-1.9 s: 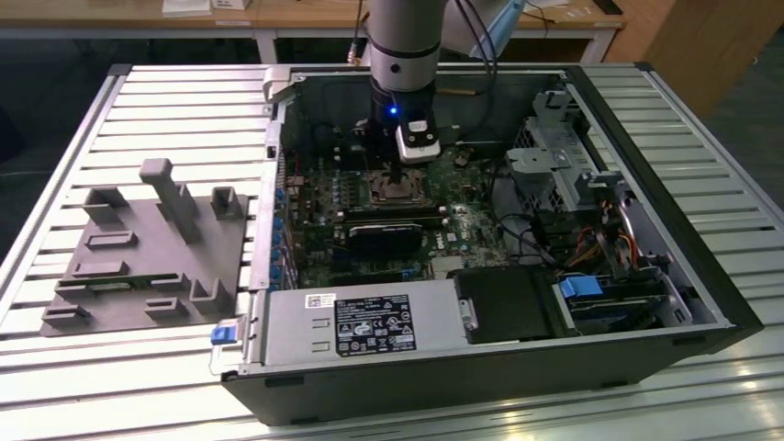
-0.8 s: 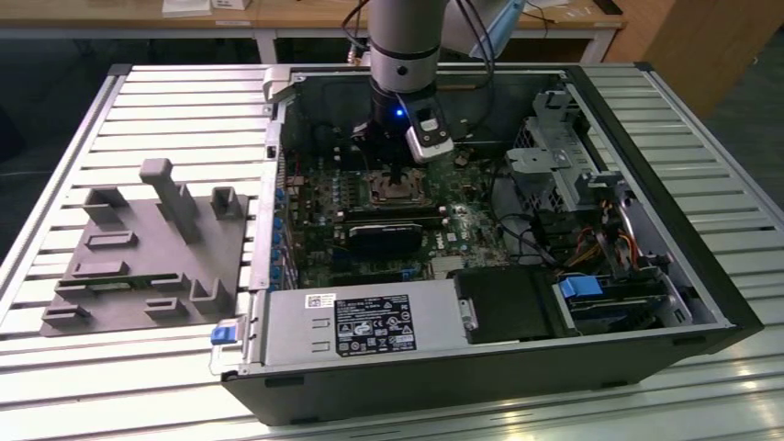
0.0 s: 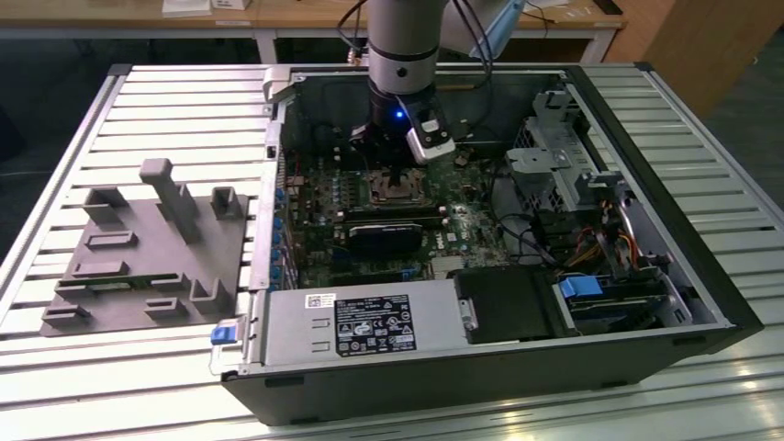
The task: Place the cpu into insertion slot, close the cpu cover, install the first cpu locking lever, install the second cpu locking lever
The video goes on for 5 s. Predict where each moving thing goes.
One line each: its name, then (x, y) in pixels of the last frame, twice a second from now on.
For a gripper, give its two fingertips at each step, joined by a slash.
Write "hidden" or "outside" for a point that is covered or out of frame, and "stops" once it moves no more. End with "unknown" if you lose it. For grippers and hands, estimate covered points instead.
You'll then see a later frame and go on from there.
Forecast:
gripper: (396, 187)/(395, 187) (393, 188)/(393, 188) (389, 188)/(389, 188) (387, 189)/(387, 189) (384, 189)/(384, 189) stops

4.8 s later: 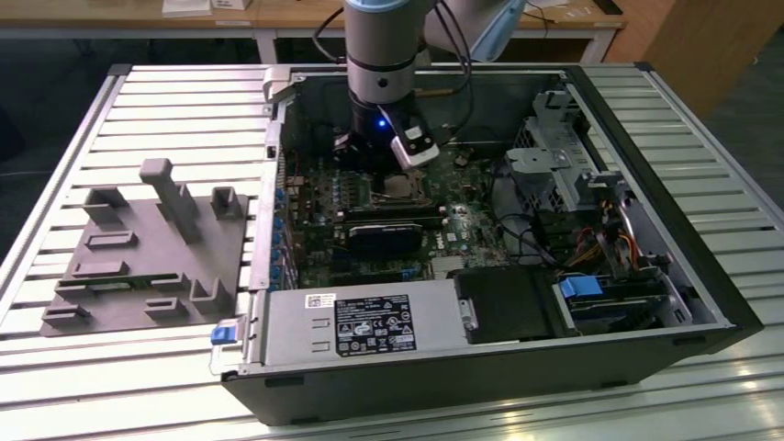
gripper: (380, 193)/(380, 193) (382, 193)/(382, 193) (382, 191)/(382, 191) (383, 189)/(383, 189) (390, 189)/(390, 189) (399, 188)/(399, 188) (400, 186)/(400, 186) (401, 181)/(400, 181) stops

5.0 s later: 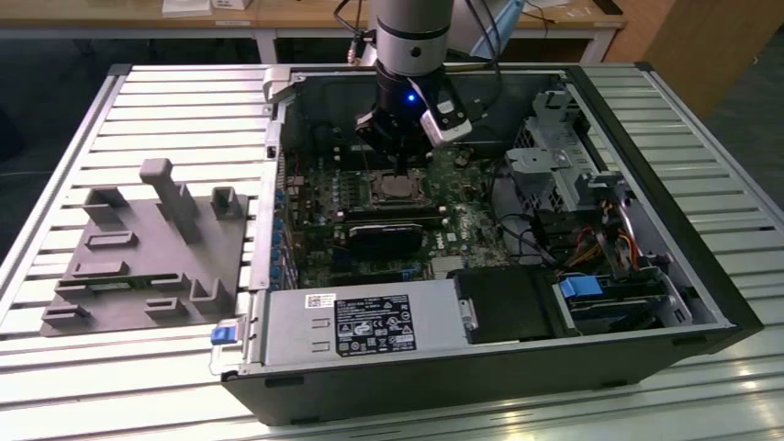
gripper: (401, 177)/(401, 177) (399, 177)/(399, 177) (393, 177)/(393, 177) (387, 178)/(387, 178) (387, 176)/(387, 176) (388, 172)/(387, 172) (388, 167)/(388, 168) (388, 165)/(388, 165) (387, 165)/(387, 165) (382, 165)/(382, 165) (375, 165)/(374, 165)

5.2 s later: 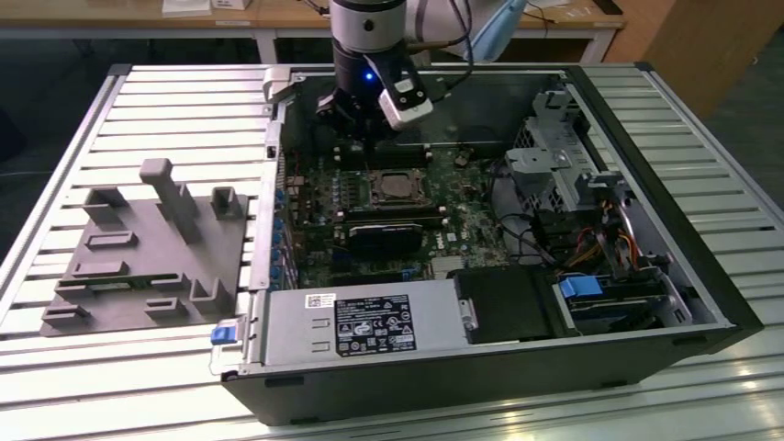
metal cpu locking lever: (365, 159) (365, 159) (365, 159) (365, 159) (365, 159) (366, 159) (367, 158) (372, 158) (382, 159) (388, 161) (391, 162)
gripper: (371, 164)/(371, 164) (365, 160)/(364, 160) (358, 156)/(358, 156) (353, 153)/(353, 153) (352, 152)/(352, 152) (352, 150)/(351, 150) (354, 151)/(354, 151) (363, 151)/(363, 151) (374, 151)/(373, 151) stops

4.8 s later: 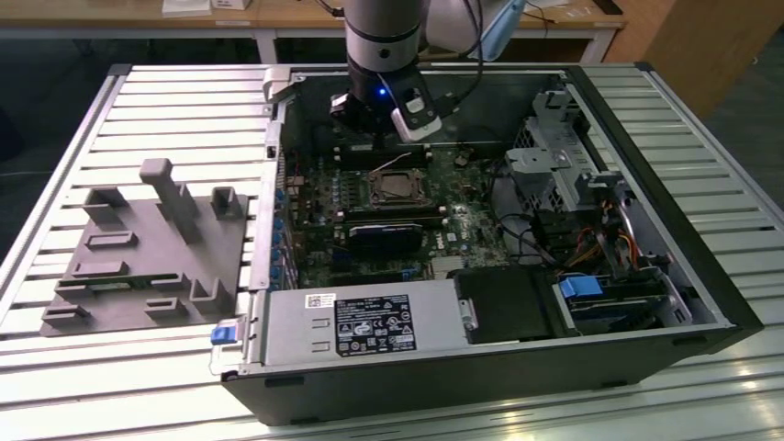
gripper: (380, 151)/(379, 151) (380, 151)/(380, 151) (383, 152)/(383, 152) (387, 152)/(387, 152) (387, 152)/(387, 152) (391, 153)/(391, 153) (395, 154)/(395, 154) (397, 158)/(396, 158) (396, 162)/(396, 162) stops

